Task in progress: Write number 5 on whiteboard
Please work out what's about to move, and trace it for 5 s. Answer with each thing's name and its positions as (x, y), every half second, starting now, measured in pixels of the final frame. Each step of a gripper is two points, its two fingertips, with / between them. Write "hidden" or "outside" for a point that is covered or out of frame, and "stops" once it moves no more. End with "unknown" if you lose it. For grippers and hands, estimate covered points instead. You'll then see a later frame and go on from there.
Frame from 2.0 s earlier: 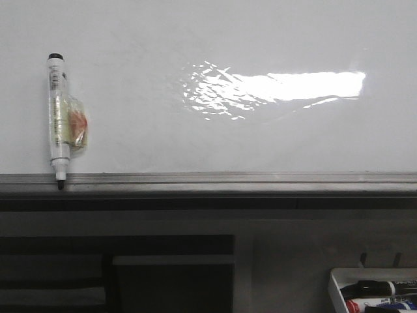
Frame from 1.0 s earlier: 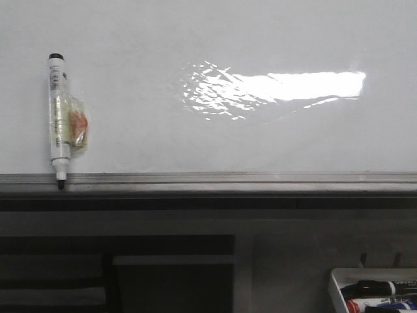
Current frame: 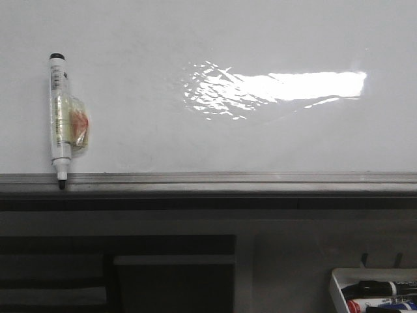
white marker with taped red magnet: (62, 119) (62, 119) (62, 119) (62, 119) (62, 119) (62, 119) (63, 118) (68, 115) (99, 104) (152, 101) (159, 111)
left gripper: outside outside outside outside outside outside (75, 153)/(49, 143) (71, 171)/(49, 149) (89, 168)/(67, 152) (122, 172)/(103, 142) (124, 178)/(107, 143)
right gripper: outside outside outside outside outside outside outside outside outside (337, 95)/(358, 99) (183, 78)/(210, 75)

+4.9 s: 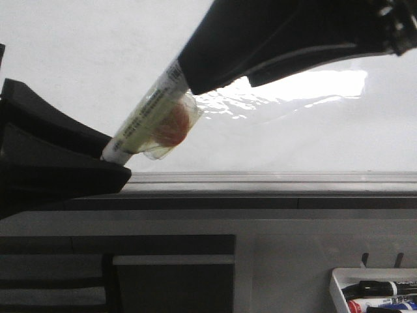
white marker with taped red magnet: (158, 110) (160, 115) (162, 121) (173, 62) (184, 4) (172, 50) (165, 88) (164, 52) (171, 11) (180, 17) (190, 23)
left gripper: (126, 180)/(108, 147) (119, 169)/(101, 126) (111, 158)/(93, 105) outside outside outside outside outside outside outside outside
right gripper: (187, 77)/(212, 73) (168, 80)/(201, 81) (149, 83)/(190, 88) outside outside (158, 37)/(187, 41) (154, 56)/(184, 59) outside outside outside outside

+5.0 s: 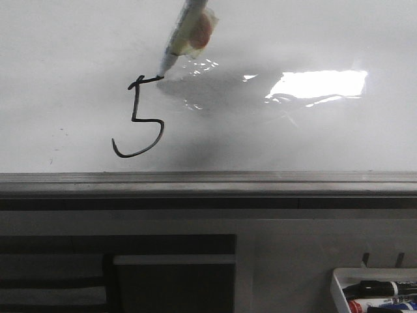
white marker with taped red magnet: (190, 23) (145, 37) (110, 47) (105, 52) (73, 75) (55, 84) (52, 85) stops
left gripper: outside outside (114, 113)/(82, 80) (108, 115)/(80, 81) (80, 121)/(65, 62) (65, 122)/(57, 53) (65, 117)/(51, 48) outside outside outside outside

